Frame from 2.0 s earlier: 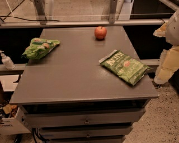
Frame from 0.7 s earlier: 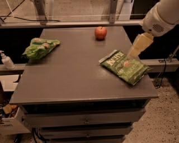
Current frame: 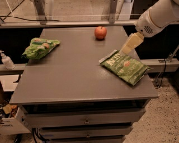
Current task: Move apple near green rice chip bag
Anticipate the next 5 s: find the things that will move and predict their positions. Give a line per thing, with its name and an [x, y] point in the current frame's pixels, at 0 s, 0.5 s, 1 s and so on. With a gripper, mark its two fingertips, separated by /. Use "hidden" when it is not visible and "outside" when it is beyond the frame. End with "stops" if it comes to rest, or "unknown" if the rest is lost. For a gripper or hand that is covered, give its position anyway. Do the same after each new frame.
red apple: [100, 33] [100, 33] [100, 33] [100, 33] [100, 33] [100, 33] [100, 33] [101, 33] [101, 31] [101, 30] [97, 30]
robot gripper: [121, 53]/[135, 23] [115, 51]/[130, 23] [109, 47]/[124, 23] [103, 44]/[118, 23] [99, 43]/[114, 24] [97, 43]/[111, 26] [95, 42]/[107, 28] [93, 40]/[102, 28] [94, 37]/[101, 27] [95, 33]/[99, 26] [91, 33]/[94, 26]

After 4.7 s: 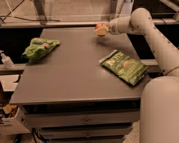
red apple: [102, 30] [95, 30] [89, 30] [88, 30] [78, 34] [67, 39] [59, 44] [56, 50] [55, 52] stops
robot gripper: [95, 32]/[98, 26] [89, 33]/[92, 26] [83, 34]/[86, 25] [81, 34]/[85, 26] [72, 38]/[76, 29] [60, 43]/[64, 34] [53, 49]/[57, 40] [50, 55]/[54, 44] [50, 58]/[53, 46] stops

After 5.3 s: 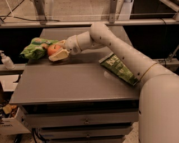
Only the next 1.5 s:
robot gripper: [50, 59]/[53, 46] [52, 65]/[55, 44] [55, 70]/[57, 44] [60, 64]/[64, 38]

